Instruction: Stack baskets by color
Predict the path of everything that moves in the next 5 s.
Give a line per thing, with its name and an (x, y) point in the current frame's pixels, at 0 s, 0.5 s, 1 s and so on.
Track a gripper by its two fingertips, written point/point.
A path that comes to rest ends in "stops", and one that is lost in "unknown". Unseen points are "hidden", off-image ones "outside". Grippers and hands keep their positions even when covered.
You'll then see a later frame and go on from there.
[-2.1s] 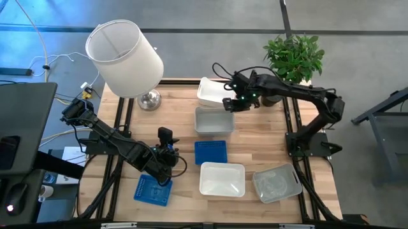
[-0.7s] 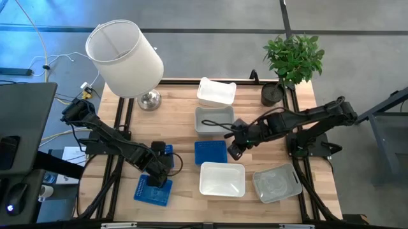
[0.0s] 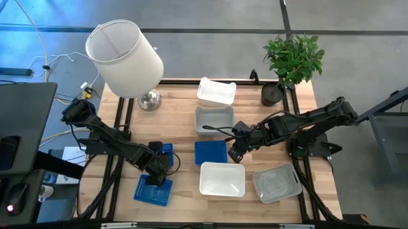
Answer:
blue plastic basket: (158, 155) (160, 154) (169, 155) (185, 149) (194, 148) (188, 143) (184, 140) (182, 141) (183, 140) (185, 140) (187, 139)
robot's left gripper: (162, 162)/(161, 168) (162, 165)/(162, 165) (171, 163)/(171, 163) (185, 158)/(185, 158) (188, 158)/(188, 158) (187, 152)/(187, 152) (180, 152)/(180, 152) (179, 152)/(179, 152) (180, 152)/(180, 152) (182, 151)/(182, 151) (184, 150)/(184, 150)
robot's right gripper: (231, 149)/(233, 146) (230, 146)/(233, 143) (230, 144)/(233, 141) (229, 142)/(232, 138) (214, 136)/(216, 132) (207, 125)/(208, 122) (201, 127)/(203, 123) (198, 135)/(200, 131) (198, 138)/(201, 135) (199, 137)/(202, 134) (202, 138)/(203, 137)

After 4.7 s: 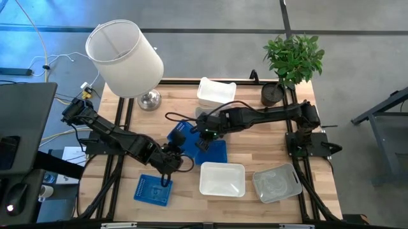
blue plastic basket: (186, 139) (187, 139) (193, 141) (201, 143) (208, 146) (208, 148) stops
robot's left gripper: (184, 150)/(184, 150) (185, 149)/(185, 150) (188, 143)/(185, 150) (186, 146)/(184, 153) (175, 147)/(173, 155) (171, 144)/(170, 153) stops
robot's right gripper: (200, 138)/(203, 134) (202, 138)/(203, 137) (205, 136)/(205, 136) (213, 134)/(213, 134) (219, 136)/(219, 136) (218, 140)/(218, 140) (216, 140)/(216, 140) (216, 141)/(216, 141) (217, 142)/(217, 142) (217, 141)/(217, 141) (220, 143)/(221, 137)

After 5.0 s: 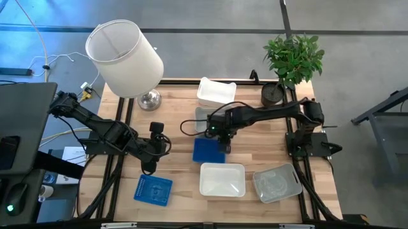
gray plastic basket: (277, 183) (277, 183) (277, 183) (277, 183) (277, 183) (277, 183) (277, 183) (277, 183) (280, 184) (281, 181) (266, 169)
robot's left gripper: (170, 144)/(169, 152) (170, 144)/(169, 152) (170, 143)/(169, 152) (170, 143)/(169, 152) (170, 143)/(169, 152) (170, 143)/(170, 152) (170, 143)/(169, 152) (170, 143)/(169, 152) (170, 143)/(169, 152) (169, 140)/(168, 149) (162, 129)/(161, 138)
robot's right gripper: (220, 143)/(221, 137) (229, 154)/(230, 149) (239, 169)/(240, 163) (256, 191)/(257, 185) (270, 202)/(270, 195) (273, 205)/(273, 198) (274, 202)/(274, 195) (274, 201)/(274, 195) (276, 199)/(276, 199) (275, 192)/(275, 192) (257, 182)/(257, 182)

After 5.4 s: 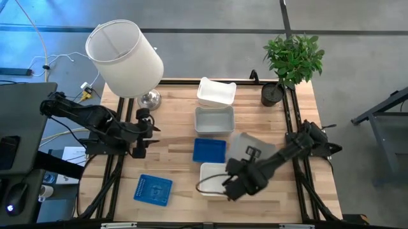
gray plastic basket: (251, 153) (235, 121) (228, 102) (224, 97) (220, 105) (219, 110) (219, 115) stops
robot's left gripper: (160, 131)/(160, 140) (159, 132)/(158, 140) (159, 132)/(158, 140) (158, 132)/(158, 140) (158, 132)/(158, 140) (158, 132)/(158, 140) (158, 132)/(157, 140) (158, 132)/(157, 140) (159, 124)/(159, 132) (163, 115)/(164, 124) (176, 101)/(177, 110)
robot's right gripper: (242, 165)/(242, 165) (226, 137)/(226, 137) (223, 116)/(223, 116) (220, 110)/(220, 110) (215, 120)/(215, 120) (215, 127)/(215, 127) (216, 129)/(216, 129) (216, 130)/(215, 126) (212, 122)/(213, 116) (217, 117)/(218, 110) (222, 111)/(223, 105)

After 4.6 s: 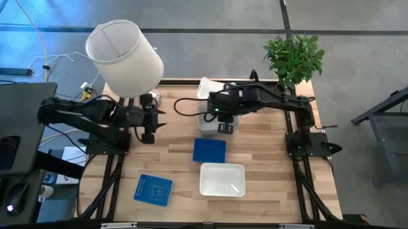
white plastic basket: (216, 92) (216, 92) (216, 92) (216, 92) (216, 92) (216, 92) (216, 92) (216, 91) (216, 91) (217, 85) (222, 79)
robot's left gripper: (166, 113)/(166, 122) (178, 98)/(179, 107) (177, 103)/(178, 111) (169, 110)/(170, 118) (167, 113)/(167, 121) stops
robot's right gripper: (219, 115)/(220, 108) (222, 110)/(224, 103) (224, 98)/(225, 91) (221, 85)/(222, 80) (215, 94)/(216, 89) (213, 100)/(214, 96) (214, 102)/(214, 98) (216, 104)/(216, 100) (218, 101)/(218, 101) (218, 94)/(218, 94) (221, 91)/(221, 91)

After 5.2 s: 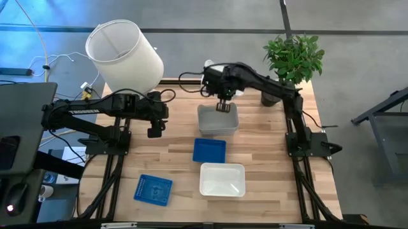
white plastic basket: (223, 79) (215, 106) (218, 134) (225, 154) (229, 160) (227, 166) (226, 172) (226, 174) (225, 176) stops
robot's left gripper: (167, 112)/(167, 120) (167, 113)/(168, 120) (164, 114)/(166, 121) (164, 114)/(166, 121) (164, 114)/(166, 121) (164, 114)/(166, 121) (164, 114)/(166, 121) (164, 114)/(166, 121) (164, 121)/(166, 128) (158, 136)/(157, 143) (151, 156)/(149, 164)
robot's right gripper: (223, 95)/(223, 95) (216, 123)/(216, 123) (220, 154)/(220, 154) (228, 175)/(228, 175) (230, 182)/(230, 182) (228, 189)/(228, 189) (228, 192)/(228, 192) (228, 192)/(228, 192) (227, 196)/(228, 189) (223, 189)/(225, 183) (215, 176)/(216, 169)

